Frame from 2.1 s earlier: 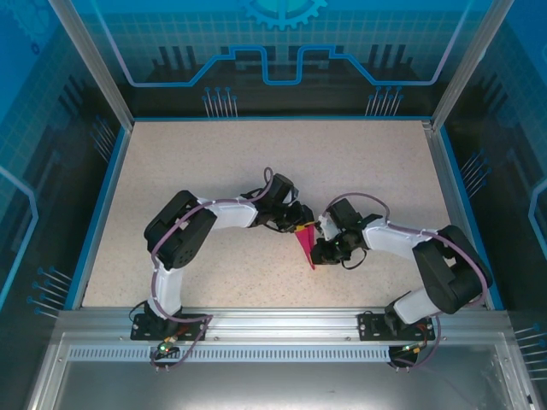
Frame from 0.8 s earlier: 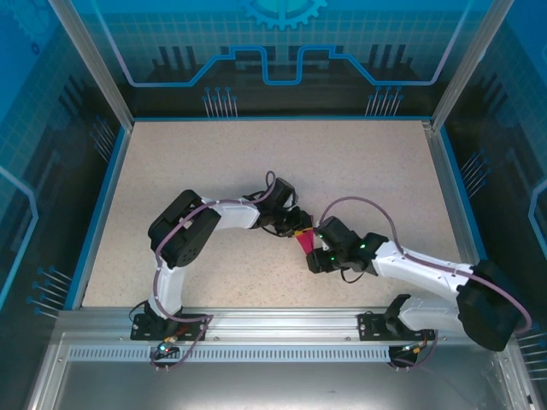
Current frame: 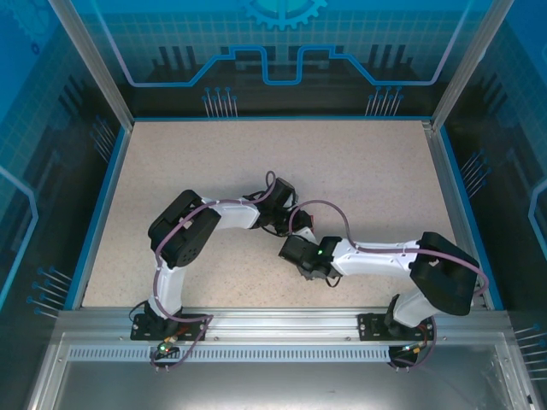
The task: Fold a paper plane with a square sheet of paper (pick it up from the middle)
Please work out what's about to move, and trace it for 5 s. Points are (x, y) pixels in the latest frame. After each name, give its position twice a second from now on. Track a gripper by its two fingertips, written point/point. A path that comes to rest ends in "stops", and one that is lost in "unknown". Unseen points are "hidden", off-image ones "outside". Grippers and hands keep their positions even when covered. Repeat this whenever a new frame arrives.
robot's right gripper: (311, 263)/(318, 259) (305, 260)/(313, 254) (310, 260)/(316, 255) (311, 261)/(315, 257) (310, 264)/(313, 261) (309, 264)/(315, 261) (317, 250)/(320, 250) (313, 256)/(314, 257) (311, 260)/(311, 261) (311, 259)/(313, 260) (305, 244)/(307, 245)

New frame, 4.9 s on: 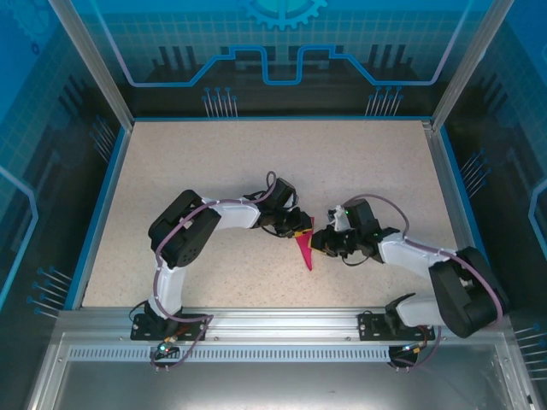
robot's left gripper: (305, 233)/(310, 230) (305, 233)/(310, 230) (305, 233)/(311, 230) (303, 229)/(312, 225) (296, 221)/(303, 218) (291, 226)/(303, 220) (295, 222)/(304, 217) (293, 226)/(302, 222) stops
robot's right gripper: (309, 245)/(311, 246) (303, 251)/(304, 251) (303, 250)/(304, 251) (305, 250)/(305, 250) (310, 248)/(310, 248) (310, 248)/(311, 249) (310, 244)/(313, 245) (307, 232)/(316, 234) (299, 245)/(313, 242) (298, 239)/(307, 235) (298, 240)/(306, 235)

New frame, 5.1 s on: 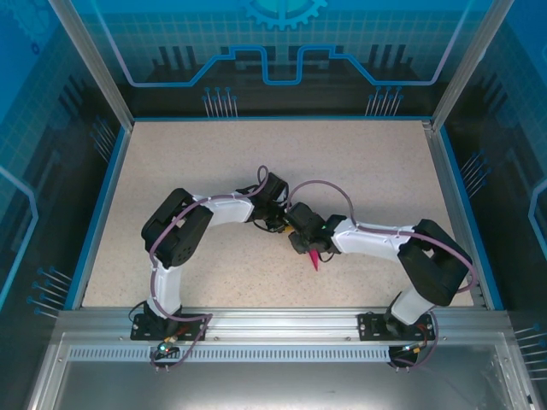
robot's left gripper: (294, 227)/(301, 224) (295, 226)/(301, 223) (296, 226)/(302, 223) (292, 223)/(300, 218) (287, 222)/(294, 217) (287, 220)/(295, 215) (288, 221)/(296, 216) (296, 220)/(303, 216) (307, 221)/(313, 218) stops
robot's right gripper: (298, 240)/(307, 235) (302, 246)/(313, 240) (307, 246)/(311, 243) (308, 246)/(309, 246) (301, 244)/(302, 244) (307, 246)/(309, 246) (308, 246)/(309, 246) (312, 241)/(313, 242) stops

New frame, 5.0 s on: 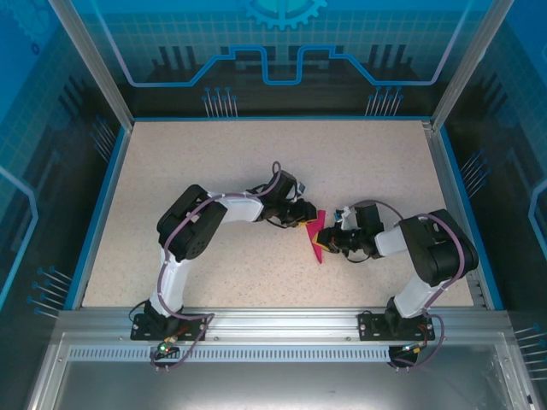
robot's left gripper: (309, 221)/(315, 218) (302, 207)/(308, 204) (301, 200)/(307, 197) (313, 224)/(319, 222) stops
robot's right gripper: (314, 241)/(314, 242) (314, 242)/(314, 242) (314, 242)/(314, 242) (314, 241)/(314, 242) (319, 240)/(323, 244) (319, 238)/(321, 239) (310, 241)/(311, 242) (310, 245)/(311, 246) (311, 253)/(312, 253) (311, 262)/(312, 263) (312, 265)/(314, 265)

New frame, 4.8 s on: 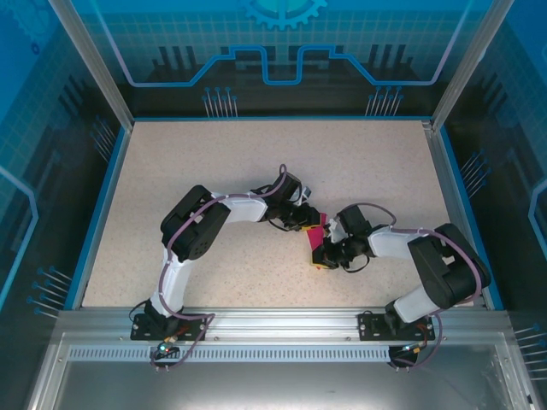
robot's left gripper: (314, 227)/(319, 225) (314, 227)/(319, 225) (314, 227)/(319, 225) (314, 227)/(319, 225) (314, 227)/(319, 225) (314, 227)/(319, 225) (311, 226)/(322, 222) (301, 217)/(320, 215) (302, 227)/(320, 226) (304, 228)/(310, 228) (300, 230)/(300, 230)
robot's right gripper: (311, 263)/(312, 264) (312, 266)/(313, 266) (313, 266)/(313, 266) (313, 266)/(313, 266) (321, 266)/(325, 267) (336, 237)/(361, 246) (346, 229)/(372, 237) (342, 235)/(361, 243) (338, 237)/(354, 244) (330, 239)/(344, 246) (322, 235)/(335, 240)

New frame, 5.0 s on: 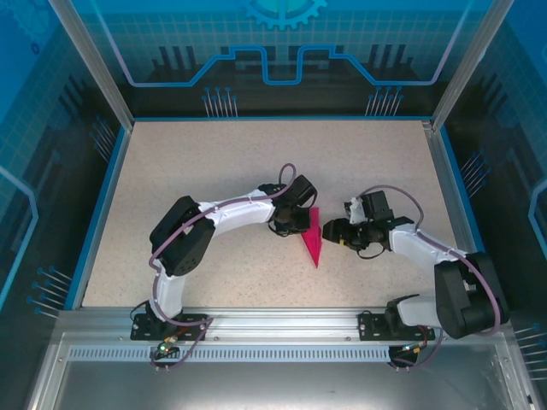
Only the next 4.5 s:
pink folded paper plane: (311, 233) (310, 234) (309, 234) (309, 235) (309, 235) (304, 222) (299, 220) (296, 225) stops
robot's left gripper: (300, 230)/(300, 230) (299, 230)/(299, 230) (299, 230)/(300, 230) (299, 231)/(299, 231) (299, 231)/(299, 231) (286, 225)/(295, 223) (243, 225)/(254, 219) stops
robot's right gripper: (322, 235)/(335, 240) (310, 237)/(323, 242) (306, 236)/(318, 240) (306, 241)/(315, 243) (309, 243)/(313, 244) (306, 234)/(307, 234) (301, 224)/(302, 224) (296, 232)/(303, 232) stops

